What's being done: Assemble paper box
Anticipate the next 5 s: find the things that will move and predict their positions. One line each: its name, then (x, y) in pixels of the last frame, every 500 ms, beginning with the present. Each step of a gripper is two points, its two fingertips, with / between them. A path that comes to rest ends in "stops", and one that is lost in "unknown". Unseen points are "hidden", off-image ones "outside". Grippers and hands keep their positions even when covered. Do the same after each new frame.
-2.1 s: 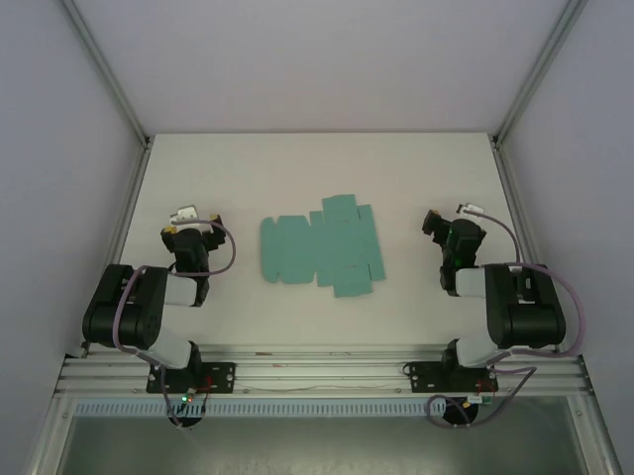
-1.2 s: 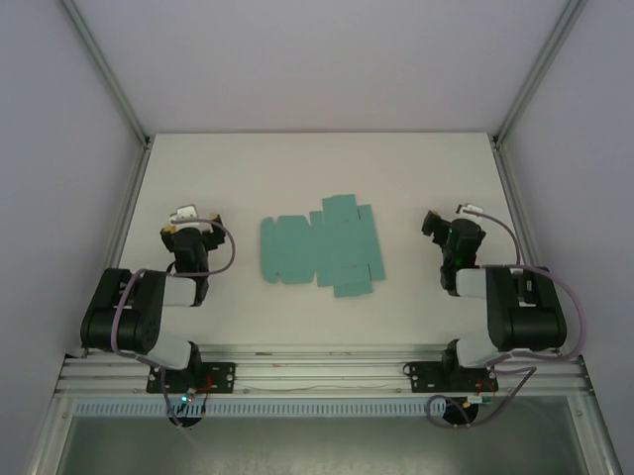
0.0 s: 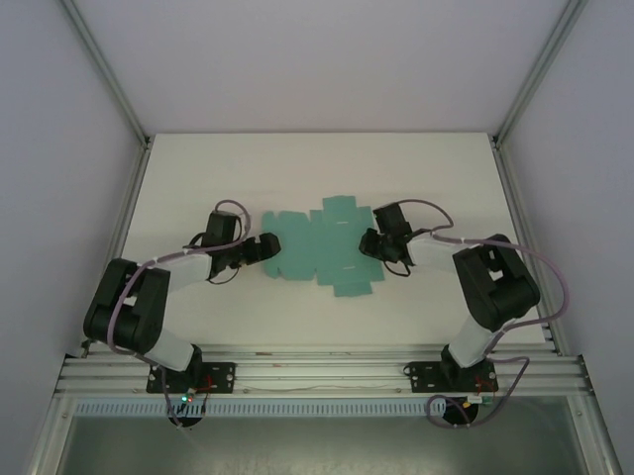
teal paper box: (324, 245) (320, 233) (318, 222) (320, 216) (329, 223) (336, 244) (329, 258) (327, 266) stops
robot's left gripper: (257, 250)/(280, 244) (280, 238)/(286, 236) (276, 216)/(277, 216) (272, 217)/(273, 217) (264, 219)/(270, 221) (237, 244)/(263, 237) (248, 247)/(273, 238) (263, 215)/(287, 206) (302, 226)/(319, 222) (316, 228)/(325, 225) (316, 227)/(320, 224)
robot's right gripper: (358, 245)/(364, 246) (356, 241)/(361, 241) (365, 225)/(387, 224) (375, 232)/(387, 227) (378, 233)/(379, 233) (380, 246)/(380, 246) (353, 231)/(353, 231) (339, 231)/(339, 231) stops

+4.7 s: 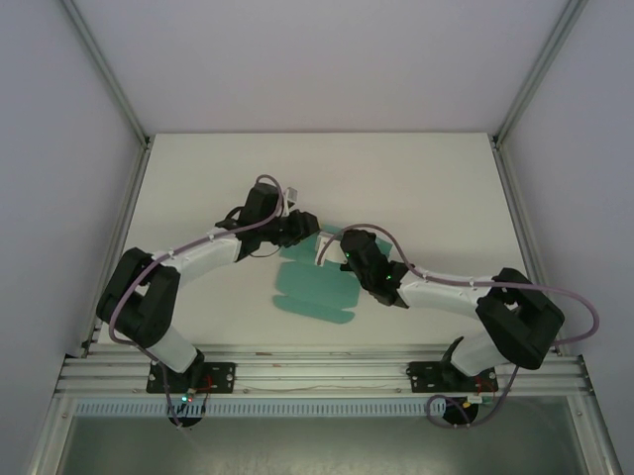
teal paper box: (325, 270) (321, 267) (318, 264) (314, 267) (311, 266) (307, 265) (304, 265) (306, 263) (314, 261) (322, 270) (323, 268)
robot's left gripper: (318, 229)/(324, 226) (298, 231)/(316, 223) (233, 259)/(261, 249) (242, 250)/(268, 243) (240, 246)/(262, 242) (254, 248)/(273, 246) (278, 249)/(288, 250) (285, 248)/(286, 248) (254, 245)/(281, 245) (213, 219)/(245, 207) (251, 217)/(272, 212)

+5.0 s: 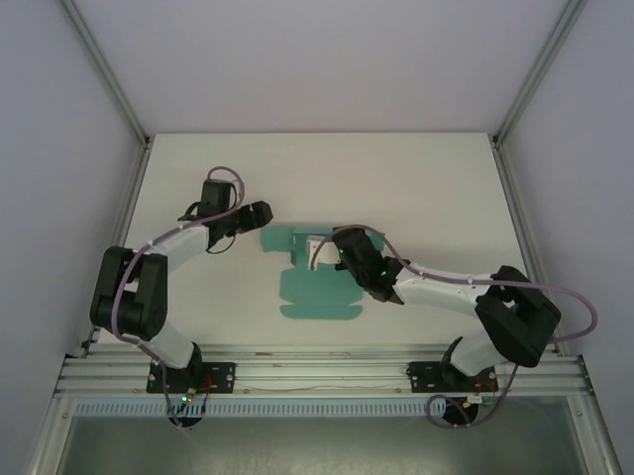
teal paper box: (323, 268) (325, 264) (329, 264) (333, 268) (334, 270) (334, 274) (332, 278) (330, 282) (333, 288) stops
robot's left gripper: (251, 217)/(272, 211) (277, 231)/(290, 232) (280, 246)/(295, 249) (293, 244)/(307, 251) (299, 241)/(315, 250) (292, 250)/(309, 261) (305, 242)/(315, 248) (314, 244)/(315, 244) (320, 250)/(321, 251) stops
robot's right gripper: (329, 231)/(329, 231) (329, 226)/(329, 226) (334, 228)/(334, 228) (337, 232)/(337, 232) (340, 237)/(340, 237) (341, 238)/(341, 238) (340, 240)/(340, 240) (338, 251)/(338, 241) (348, 235)/(370, 211) (325, 236)/(344, 214) (321, 244)/(332, 226)

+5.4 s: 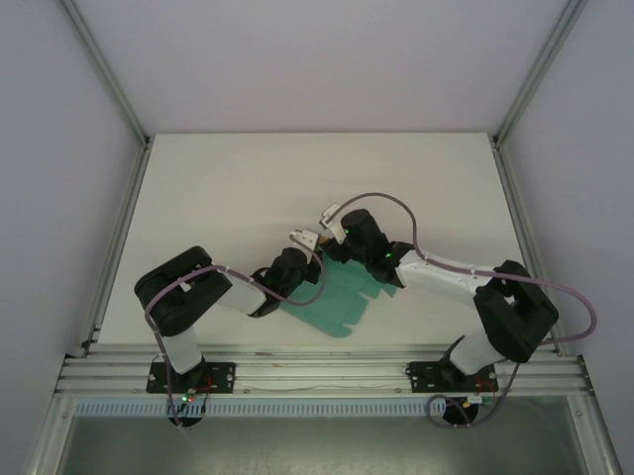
teal paper box: (333, 286) (323, 280) (315, 275) (314, 270) (315, 263) (314, 260) (313, 257) (316, 254) stops
robot's left gripper: (321, 246)/(322, 247) (305, 236)/(307, 237) (294, 248)/(295, 249) (301, 232)/(303, 232) (302, 228)/(304, 228) (290, 226)/(292, 226) stops
robot's right gripper: (320, 242)/(332, 224) (360, 236)/(387, 219) (356, 258)/(363, 252) (358, 250)/(359, 250) (358, 245)/(359, 245) (359, 240)/(386, 222) (350, 225)/(384, 207) (336, 229)/(367, 209) (348, 219)/(385, 203) (373, 258)/(409, 250) (362, 256)/(397, 247)

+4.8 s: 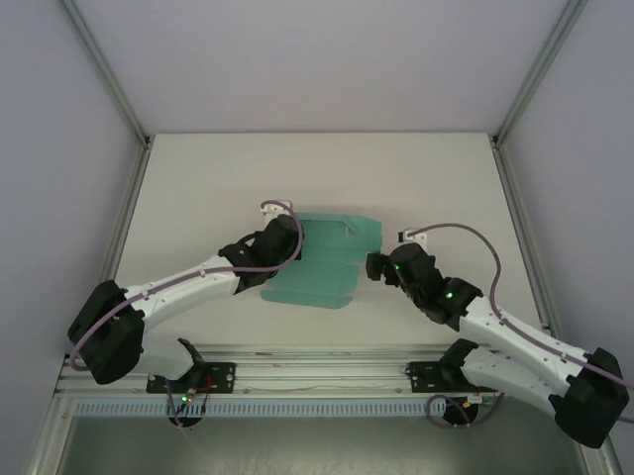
teal paper box: (319, 257) (319, 257) (320, 257) (322, 256) (322, 256) (320, 258) (318, 260) (317, 260) (321, 255) (327, 249) (331, 245)
robot's right gripper: (368, 261)/(404, 253) (363, 255)/(398, 246) (368, 266)/(403, 257) (349, 248)/(383, 235) (344, 242)/(377, 228) (389, 235)/(421, 223) (375, 241)/(384, 231) (358, 253)/(363, 242) (341, 241)/(349, 234) (343, 226)/(343, 225) (344, 222)/(350, 220)

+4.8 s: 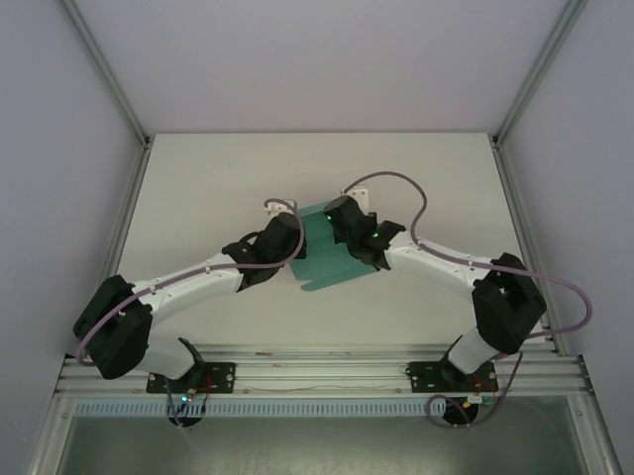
teal paper box: (331, 245) (331, 244) (331, 242) (331, 242) (328, 244) (324, 252) (326, 272) (319, 282) (320, 276) stops
robot's left gripper: (298, 230)/(300, 230) (300, 230)/(302, 231) (298, 227)/(300, 227) (301, 225)/(303, 225) (296, 228)/(298, 228) (292, 226)/(294, 226) (308, 247)/(310, 248) (303, 267)/(304, 268) (307, 248)/(308, 250) (319, 240)/(325, 256) (327, 223)/(340, 257)
robot's right gripper: (346, 218)/(347, 218) (347, 221)/(348, 220) (349, 212)/(350, 212) (352, 209)/(353, 209) (333, 216)/(349, 209) (347, 216)/(382, 201) (385, 229)/(423, 224) (389, 243)/(427, 238) stops

